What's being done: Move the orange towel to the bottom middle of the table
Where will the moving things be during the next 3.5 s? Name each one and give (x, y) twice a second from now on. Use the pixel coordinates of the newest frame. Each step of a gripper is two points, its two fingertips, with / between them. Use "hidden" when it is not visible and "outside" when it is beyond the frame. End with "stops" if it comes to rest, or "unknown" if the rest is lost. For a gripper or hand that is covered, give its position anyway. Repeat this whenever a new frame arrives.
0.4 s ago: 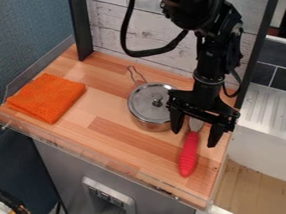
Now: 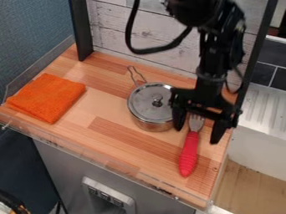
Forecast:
orange towel: (46, 98) (46, 98) (46, 98) (46, 98) (46, 98) (55, 100) (76, 107) (92, 117)
black robot gripper: (178, 130)/(213, 143) (131, 117)/(163, 129) (84, 105)/(113, 115) (37, 92)/(62, 101) (24, 93)/(47, 101) (30, 96)/(53, 105) (49, 104)/(75, 113) (67, 113)/(94, 122)

